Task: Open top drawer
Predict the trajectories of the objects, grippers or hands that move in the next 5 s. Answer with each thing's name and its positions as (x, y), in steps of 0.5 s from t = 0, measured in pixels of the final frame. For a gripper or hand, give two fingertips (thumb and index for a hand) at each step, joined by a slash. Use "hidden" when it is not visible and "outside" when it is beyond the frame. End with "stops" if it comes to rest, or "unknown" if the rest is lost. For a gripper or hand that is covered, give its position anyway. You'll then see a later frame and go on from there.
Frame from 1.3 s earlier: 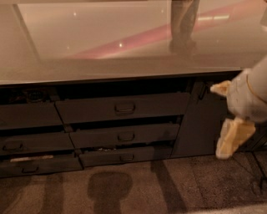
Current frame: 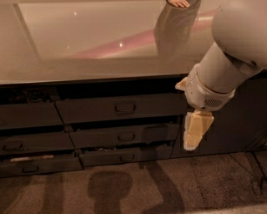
robot gripper: (176, 87)/(189, 148) (176, 88)/(191, 152) (179, 92)/(198, 163) (180, 101)/(200, 171) (181, 104)/(200, 173) (187, 107)/(203, 166) (191, 111)/(204, 160) (192, 113)/(204, 158) (194, 116)/(205, 163) (190, 116)/(201, 165) (184, 111)/(193, 160)
human hand: (176, 6)/(184, 8) outside outside outside outside outside outside outside outside (248, 6)/(258, 8) (248, 6)/(258, 8)

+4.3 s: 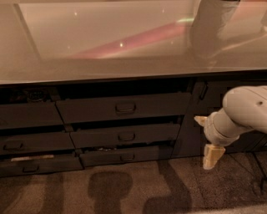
robot gripper: (195, 118)/(207, 168) (185, 112)/(194, 161) (182, 109)/(191, 157) (175, 99)/(183, 145) (174, 98)/(183, 145) (172, 99)/(185, 145) (170, 99)/(184, 145) (178, 93)/(189, 136) (181, 91)/(190, 132) (186, 91)/(193, 129) (187, 93)/(192, 129)
human hand: outside (248, 6)/(258, 8) (248, 6)/(257, 8) (248, 7)/(258, 9) (252, 10)/(259, 10) (252, 10)/(260, 10) (252, 9)/(259, 10) (241, 7)/(249, 8) (235, 7)/(242, 8) (231, 7)/(237, 8) (231, 7)/(238, 8)

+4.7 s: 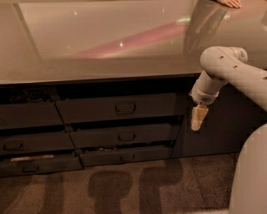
robot gripper: (189, 94)/(195, 129) (186, 93)/(190, 129) (183, 93)/(187, 129) (180, 92)/(184, 128) (177, 91)/(183, 127) (175, 89)/(183, 126) (178, 87)/(185, 121) (181, 85)/(187, 117) (182, 87)/(187, 119) (183, 89)/(187, 121) (184, 89)/(188, 122)
human hand: (231, 7)/(237, 8) (231, 7)/(238, 8) (225, 5)/(231, 6) (217, 2)/(221, 3) outside outside outside outside outside outside outside

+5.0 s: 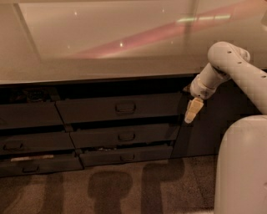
dark grey drawer: (123, 106) (123, 106) (123, 107) (123, 110) (123, 111) (124, 112) stops
robot gripper: (184, 89)/(188, 122) (184, 89)/(185, 116) (183, 92)/(184, 109) (184, 98)/(185, 106) (185, 100)/(186, 106) (188, 101)/(189, 107) (193, 104)/(194, 108) (201, 109)/(202, 112) (204, 125)/(205, 128) (201, 137)/(202, 140) (197, 134)/(198, 138)

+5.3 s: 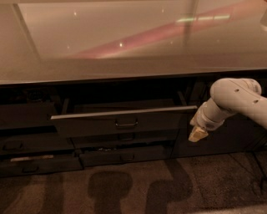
robot gripper: (190, 123)/(190, 140) (185, 116)/(184, 136) (181, 119)/(182, 125) (182, 116)/(183, 120) (181, 113)/(182, 117) (179, 111)/(180, 114) (177, 108)/(178, 112) (176, 108)/(177, 111) (175, 106)/(177, 109) (176, 104)/(177, 107) (177, 101)/(178, 104)

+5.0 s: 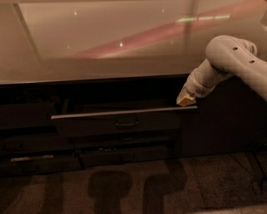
robot gripper: (177, 101)/(178, 104) (182, 104)/(183, 107) (179, 104)/(181, 108) (173, 104)/(174, 107) (167, 103)/(168, 107) (171, 104)/(172, 107) (175, 104)/(176, 108) (176, 106)/(177, 109) (176, 109)/(178, 112) (176, 114)/(178, 118) (176, 120)/(178, 124)

